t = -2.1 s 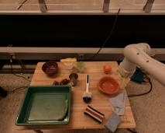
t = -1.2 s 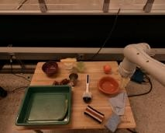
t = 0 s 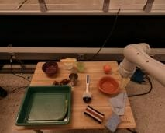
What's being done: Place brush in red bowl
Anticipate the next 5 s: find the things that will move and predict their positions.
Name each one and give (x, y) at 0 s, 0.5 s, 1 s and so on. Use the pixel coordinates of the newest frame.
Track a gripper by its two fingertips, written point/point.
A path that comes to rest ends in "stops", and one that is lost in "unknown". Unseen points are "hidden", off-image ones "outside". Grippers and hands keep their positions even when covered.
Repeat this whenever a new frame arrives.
robot's right gripper: (121, 89)/(114, 77) (121, 89)/(114, 77) (121, 88)/(113, 75) (108, 79)/(100, 68) (100, 78)/(91, 69) (99, 79)/(90, 71) (97, 81)/(87, 73) (96, 82)/(86, 75) (96, 82)/(85, 75) (95, 83)/(85, 77) (94, 84)/(83, 79)

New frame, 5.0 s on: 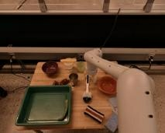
white dish brush with black bristles: (87, 90) (87, 90) (87, 90) (86, 88) (87, 84) (92, 79) (97, 71) (101, 68) (104, 69) (107, 71) (110, 74)
robot's right gripper: (94, 84)/(83, 79) (93, 84)/(83, 79) (90, 83)/(88, 82) (91, 80)/(90, 79) (92, 74)/(91, 73) (96, 69)/(95, 69) (101, 66)/(100, 65) (104, 63)/(103, 63) (108, 63)/(108, 62) (113, 65)/(111, 64) (118, 73)/(109, 63)

